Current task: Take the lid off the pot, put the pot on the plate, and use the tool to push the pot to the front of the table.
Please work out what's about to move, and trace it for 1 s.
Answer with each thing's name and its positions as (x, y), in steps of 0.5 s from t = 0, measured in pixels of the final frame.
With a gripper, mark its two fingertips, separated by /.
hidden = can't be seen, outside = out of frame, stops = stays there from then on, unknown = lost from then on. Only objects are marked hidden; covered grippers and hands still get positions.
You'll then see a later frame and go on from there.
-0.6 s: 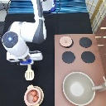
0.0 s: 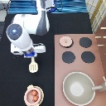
cream slotted spatula: (33, 61) (41, 60) (42, 58)
gripper: (31, 54)/(34, 54) (41, 54)/(43, 54) (41, 52)/(43, 52)

